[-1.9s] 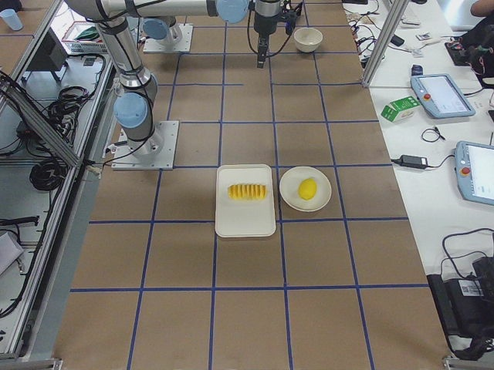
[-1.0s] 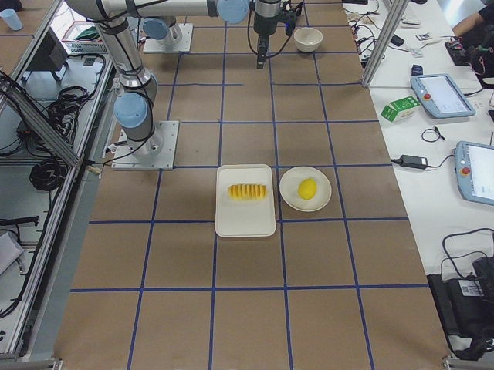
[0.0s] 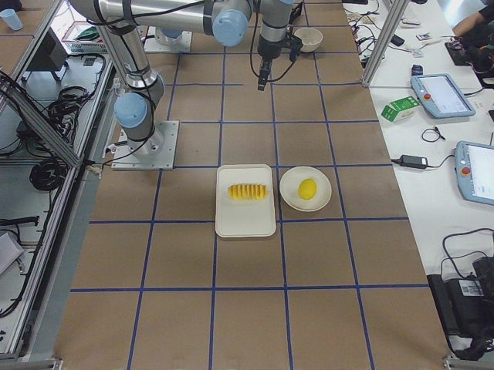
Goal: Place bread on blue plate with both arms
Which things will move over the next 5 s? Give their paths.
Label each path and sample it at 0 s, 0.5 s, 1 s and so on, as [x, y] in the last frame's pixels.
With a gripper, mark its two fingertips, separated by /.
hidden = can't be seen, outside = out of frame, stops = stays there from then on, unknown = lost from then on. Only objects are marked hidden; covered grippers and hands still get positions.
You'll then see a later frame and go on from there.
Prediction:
ridged yellow bread: [247, 192] [247, 192] [247, 192] [247, 192] [247, 192] [247, 192] [246, 191] [248, 184] [252, 170] [259, 142] [265, 111]
black robot gripper: [261, 90]/[262, 84] [260, 113]/[261, 106] [258, 162]/[258, 155] [255, 184]/[256, 176] [254, 197]/[254, 189] [252, 198]/[253, 189] [251, 198]/[252, 190] [253, 190]/[253, 182] [256, 173]/[257, 167] [261, 144]/[263, 138] [267, 113]/[269, 107]

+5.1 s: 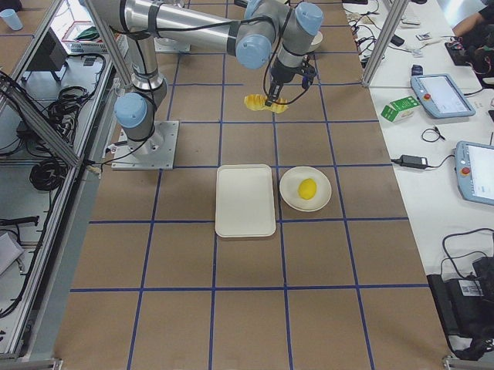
ridged yellow bread: [266, 104] [266, 85] [269, 78] [273, 74] [276, 70] [276, 72] [273, 75] [270, 79] stops
black robot gripper: [269, 106]/[270, 100] [267, 87]/[269, 81] [271, 81]/[272, 76] [275, 76]/[276, 71] [279, 72]/[279, 68] [279, 73]/[279, 69] [275, 77]/[276, 73] [272, 80]/[273, 76] [273, 81]/[274, 76] [274, 78]/[275, 72] [274, 73]/[274, 68]

